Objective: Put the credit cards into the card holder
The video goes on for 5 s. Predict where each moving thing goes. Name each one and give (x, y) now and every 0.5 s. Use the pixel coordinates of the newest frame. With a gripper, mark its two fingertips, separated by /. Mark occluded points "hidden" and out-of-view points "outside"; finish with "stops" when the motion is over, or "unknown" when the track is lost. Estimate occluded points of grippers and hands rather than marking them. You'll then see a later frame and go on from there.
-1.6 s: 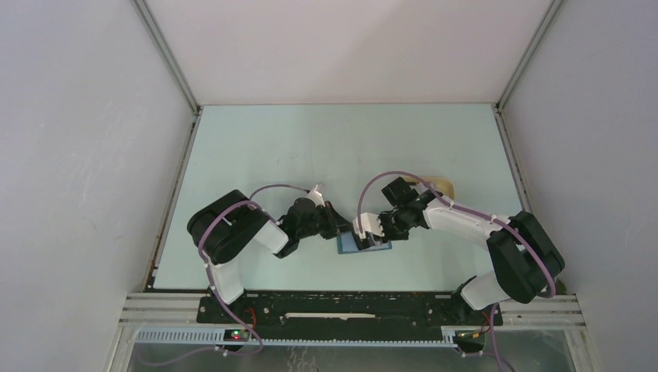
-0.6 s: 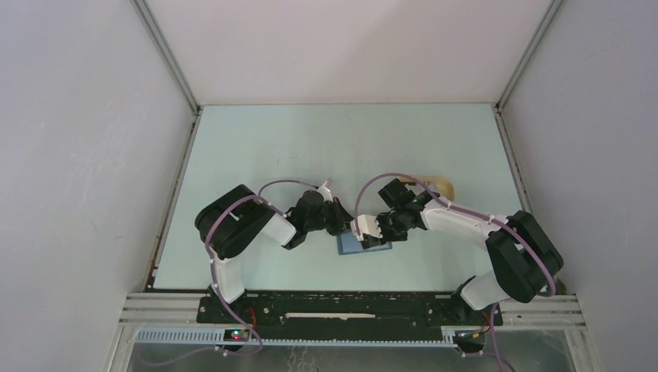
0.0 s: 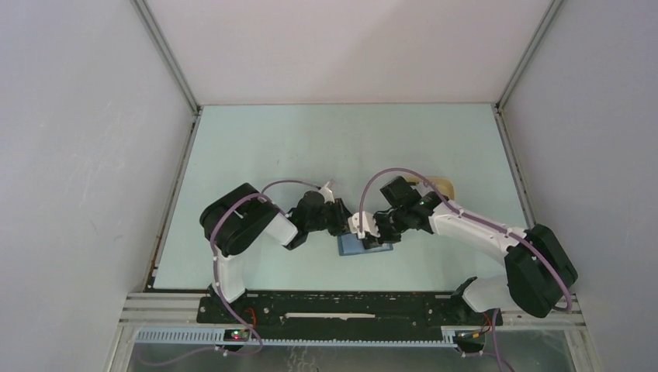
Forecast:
robot's left gripper: (363, 228)/(365, 227) (363, 228)/(366, 227) (363, 228)/(366, 227) (363, 228)/(367, 226) (363, 228)/(368, 226) (361, 228)/(366, 226) (353, 191)/(363, 198) (355, 142)/(375, 159) (364, 163)/(383, 172) (373, 180)/(391, 189) (374, 185)/(391, 193)
robot's right gripper: (372, 244)/(371, 240) (348, 243)/(348, 243) (355, 237)/(355, 237) (365, 233)/(365, 233) (372, 229)/(372, 229) (380, 225)/(379, 223) (413, 202)/(425, 180) (423, 181)/(437, 178) (426, 180)/(440, 183) (426, 185)/(442, 189) (425, 184)/(439, 189)

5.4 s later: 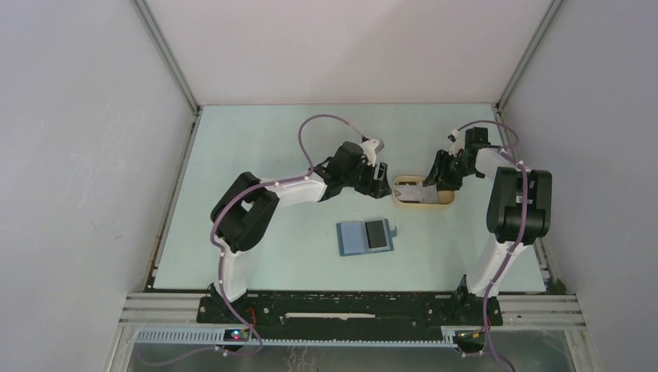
robot's right gripper: (424, 185)/(435, 189) (420, 186)/(428, 189) (415, 184)/(420, 187) (411, 183)/(416, 187) (408, 187)/(413, 192) (409, 188)/(413, 192) (414, 186)/(418, 191) (415, 185)/(419, 190) (417, 185)/(421, 190) (420, 185)/(423, 189) (422, 188)/(423, 189)

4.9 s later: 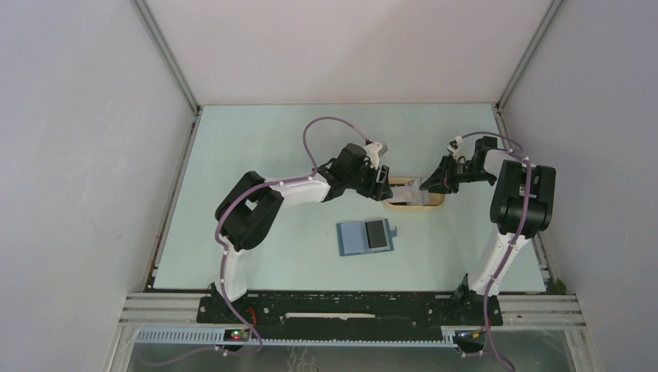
white card with black stripe: (417, 192) (419, 189) (423, 187) (423, 188) (424, 189) (427, 189) (434, 186) (441, 183) (417, 180) (391, 190) (387, 193)
robot's left gripper: (379, 190)/(392, 196) (379, 190)/(392, 196) (382, 186)/(394, 192) (382, 186)/(395, 192) (382, 186)/(395, 192) (382, 186)/(395, 192) (379, 186)/(392, 193) (372, 180)/(384, 190) (358, 186)/(371, 202) (373, 195)/(378, 206) (385, 199)/(386, 202)
robot's right gripper: (422, 187)/(423, 189) (427, 188)/(427, 188) (429, 186)/(429, 186) (428, 190)/(428, 190) (428, 190)/(429, 190) (431, 190)/(433, 191) (436, 191)/(436, 191) (444, 180)/(444, 180) (418, 176)/(418, 176) (392, 186)/(392, 186) (388, 189)/(388, 189)

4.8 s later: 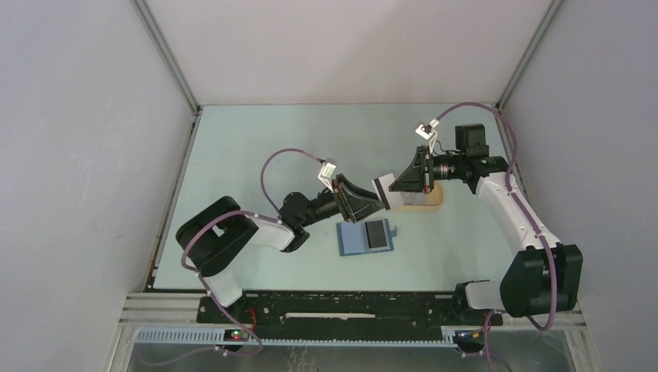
white card with black stripe: (388, 191) (386, 196) (381, 212) (380, 217) (379, 218) (377, 222) (376, 229) (374, 231) (373, 233) (372, 235) (371, 237)
robot's left gripper: (382, 197)/(385, 203) (387, 205)/(387, 205) (380, 219)/(380, 219) (378, 224)/(378, 224) (376, 224)/(376, 224) (346, 210)/(357, 219) (331, 216)/(346, 220) (331, 237)/(344, 237) (334, 235)/(346, 234) stops
robot's right gripper: (389, 188)/(389, 188) (387, 193)/(388, 189) (386, 199)/(386, 192) (384, 202)/(386, 196) (380, 204)/(380, 204) (381, 208)/(381, 208) (376, 215)/(376, 215) (377, 214)/(377, 214) (377, 219)/(377, 219) (379, 222)/(379, 222) (376, 226)/(376, 226)

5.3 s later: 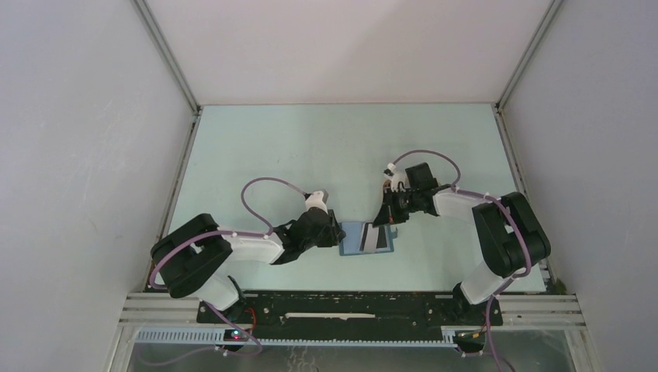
white card with black stripe: (369, 237) (364, 238) (363, 239) (364, 240) hidden hidden hidden hidden hidden (355, 232) (354, 232)
robot's left gripper: (338, 234)/(344, 234) (338, 234)/(344, 234) (339, 235)/(347, 235) (334, 232)/(346, 233) (361, 238)/(371, 241) (379, 240)/(390, 243) (376, 241)/(388, 243) (364, 237)/(377, 239) (361, 231)/(374, 233) (340, 220)/(357, 227) (323, 202)/(346, 210)
robot's right gripper: (373, 225)/(373, 225) (367, 225)/(367, 225) (363, 226)/(364, 226) (363, 226)/(365, 226) (362, 227)/(365, 226) (362, 227)/(365, 227) (362, 227)/(365, 227) (360, 226)/(365, 226) (361, 223)/(368, 221) (372, 211)/(377, 207) (385, 227)/(383, 214)

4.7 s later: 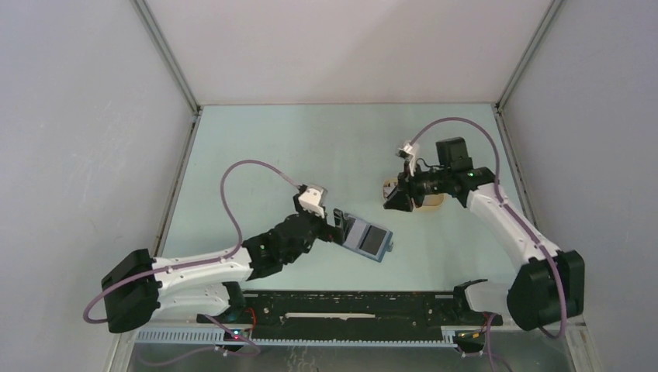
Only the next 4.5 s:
robot's left gripper: (325, 208)/(351, 218) (332, 209)/(349, 216) (337, 220)/(347, 221) (335, 224)/(346, 226) (336, 227)/(347, 227) (338, 229)/(347, 228) stops
robot's right gripper: (383, 206)/(387, 199) (379, 244)/(376, 236) (374, 264)/(371, 259) (382, 254)/(380, 251) (365, 244)/(364, 236) (359, 238)/(361, 236) (360, 234)/(360, 234) stops

